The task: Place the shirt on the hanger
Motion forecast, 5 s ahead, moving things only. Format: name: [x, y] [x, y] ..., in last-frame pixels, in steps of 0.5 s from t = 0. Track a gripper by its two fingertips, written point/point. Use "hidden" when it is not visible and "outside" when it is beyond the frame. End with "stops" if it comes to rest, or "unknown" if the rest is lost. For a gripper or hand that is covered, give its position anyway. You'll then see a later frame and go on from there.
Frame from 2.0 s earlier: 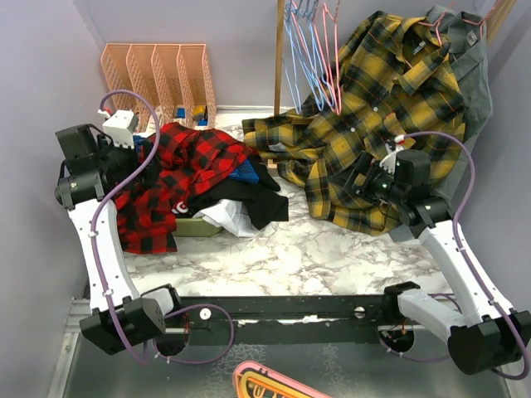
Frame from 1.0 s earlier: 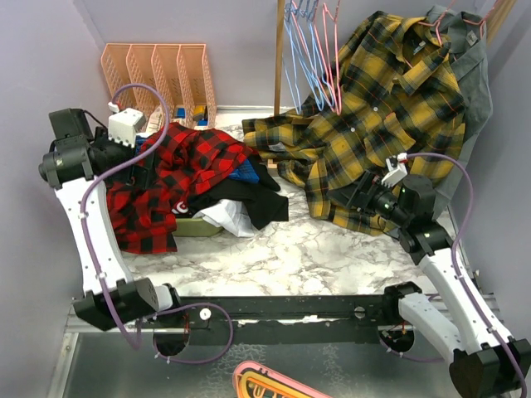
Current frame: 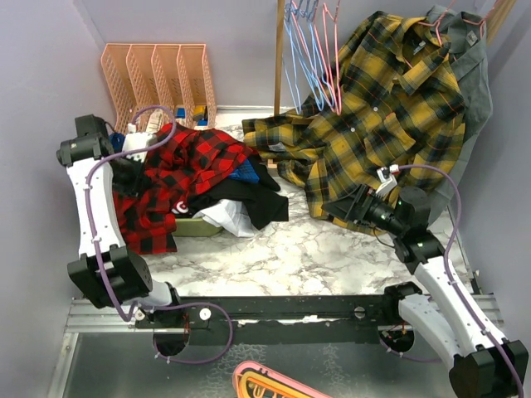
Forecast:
red plaid shirt: [161, 184] [161, 184] [161, 184] [161, 184] [165, 177] [177, 169] [179, 181] [203, 175] [267, 161] [277, 197] [274, 211]
robot's left gripper: [143, 196]/[143, 196] [191, 154]/[203, 166] [171, 169]/[195, 188] [150, 192]/[173, 208] [164, 163]/[164, 163] [177, 139]/[177, 139] [179, 148]/[179, 148] [183, 146]/[183, 146] [209, 94]/[209, 94] [274, 165]/[274, 165] [283, 161]/[296, 183]
robot's right gripper: [324, 206]/[336, 210] [328, 195]/[340, 191] [324, 205]/[337, 202] [322, 210]/[334, 208] [322, 212]/[332, 208] [278, 170]/[290, 146] [215, 185]/[225, 154] [216, 158]/[216, 158] [284, 86]/[284, 86] [283, 212]/[283, 212] [328, 205]/[337, 204]

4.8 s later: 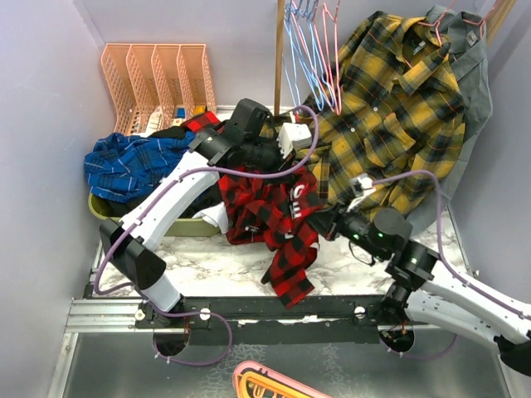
red plaid shirt: [270, 207] [278, 214] [280, 217] [279, 217] [280, 217] [280, 217] [293, 216] [305, 212] [305, 207] stops
robot's left gripper: [293, 179]/[293, 179] [261, 146]/[278, 170] [194, 147]/[214, 170] [195, 162]/[213, 185] [194, 167]/[212, 189] [194, 164]/[212, 186] [189, 141]/[208, 168] [219, 149]/[230, 179] [238, 133]/[245, 164] [265, 162]/[260, 189] [271, 157]/[268, 177]
robot's right gripper: [306, 212]/[306, 212] [322, 208]/[349, 207] [286, 223]/[307, 203] [274, 239]/[283, 208] [267, 252]/[270, 223] [267, 243]/[267, 243] [304, 196]/[304, 196] [362, 176]/[362, 176] [355, 178]/[355, 178] [354, 179]/[354, 179] [351, 181]/[351, 181]

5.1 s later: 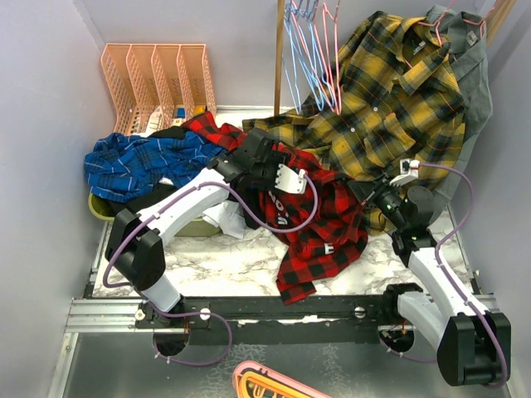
red plaid shirt: [302, 204] [303, 205] [304, 205] [304, 206] [301, 208] [295, 213] [289, 218] [291, 218] [295, 217] [292, 214] [291, 212]
green laundry bin: [161, 197] [161, 197] [161, 197] [161, 197] [161, 197] [161, 197] [161, 197] [171, 201] [183, 206] stops
robot's left gripper: [272, 158]/[269, 175] [269, 166]/[269, 166] [253, 153]/[252, 155] [243, 140]/[239, 154] [245, 148]/[245, 148] [223, 151]/[223, 151] [195, 124]/[195, 124] [227, 163]/[227, 163] [233, 147]/[233, 147] [229, 120]/[246, 148] [200, 201]/[211, 230]
robot's right gripper: [350, 182]/[350, 182] [349, 183]/[349, 183] [348, 180]/[348, 180] [350, 182]/[350, 182] [349, 185]/[349, 185] [344, 172]/[344, 172] [349, 162]/[349, 162] [330, 196]/[330, 196] [333, 186]/[340, 188] [336, 174]/[355, 166] [338, 169]/[357, 160]

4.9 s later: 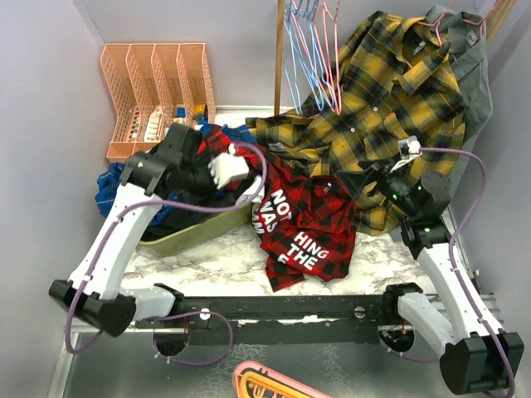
pink wire hanger: [332, 55] [332, 55] [332, 55] [335, 53] [341, 50] [350, 42] [350, 42] [380, 61] [400, 158] [395, 187] [393, 194]
green laundry bin: [183, 206] [182, 205] [172, 201] [164, 198] [157, 195] stops
robot's left gripper: [205, 185]/[217, 215] [181, 211]/[193, 233] [175, 230]/[175, 231] [157, 225]/[157, 227] [148, 223]/[149, 226] [124, 211]/[139, 228] [118, 171]/[142, 194] [144, 119]/[175, 138] [268, 170]/[285, 196] [290, 191]/[314, 210] [291, 190]/[315, 206]
robot's right gripper: [338, 171]/[358, 162] [355, 78]/[376, 75] [324, 58]/[343, 59] [333, 57]/[352, 61] [333, 70]/[340, 71] [338, 69]/[338, 69] [341, 61]/[341, 61] [370, 104]/[370, 104] [388, 193]/[388, 193] [381, 229]/[381, 229] [380, 221]/[380, 221]

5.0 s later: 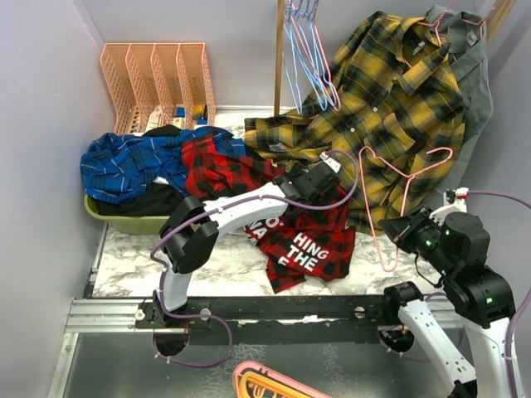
pink wire hanger: [393, 194] [395, 201] [391, 208] [369, 217] [346, 221] [336, 212] [328, 206] [322, 202] stops
robot's left gripper: [291, 190]/[315, 206] [294, 191]/[312, 203] [301, 196]/[302, 197] [294, 194]/[295, 195] [290, 180]/[290, 180] [304, 176]/[304, 176] [311, 184]/[311, 184] [311, 183]/[311, 184] [297, 196]/[297, 219] [310, 153]/[306, 177] [307, 158]/[306, 179]
robot's right gripper: [380, 221]/[380, 221] [388, 229]/[388, 229] [382, 235]/[382, 235] [362, 245]/[362, 245] [349, 250]/[349, 250] [339, 231]/[339, 231] [326, 228]/[326, 228] [318, 218]/[318, 218] stops

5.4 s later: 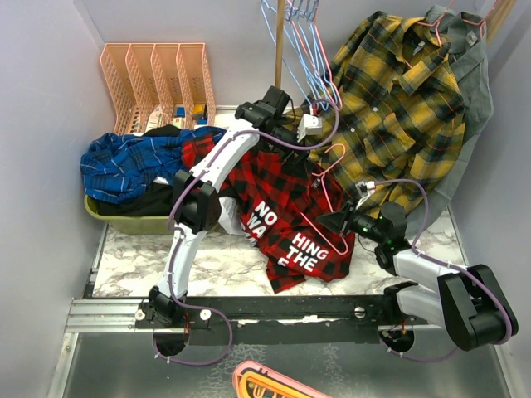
pink wire hanger: [318, 201] [316, 203] [315, 203] [315, 201] [311, 192] [308, 186] [305, 190] [302, 196] stops
robot's left gripper: [307, 158]/[308, 178] [305, 168]/[306, 180] [306, 182]/[305, 190] [306, 187]/[305, 193] [302, 184]/[302, 191] [296, 167]/[297, 176] [287, 169]/[289, 178] [285, 175]/[286, 185] stops
robot's right gripper: [317, 218]/[317, 218] [317, 219]/[317, 219] [316, 218]/[316, 218] [314, 217]/[314, 217] [314, 212]/[314, 212] [325, 190]/[338, 183] [359, 206]/[364, 208] [334, 215]/[344, 221] [328, 216]/[336, 219] [325, 217]/[332, 221] [325, 216]/[327, 218]

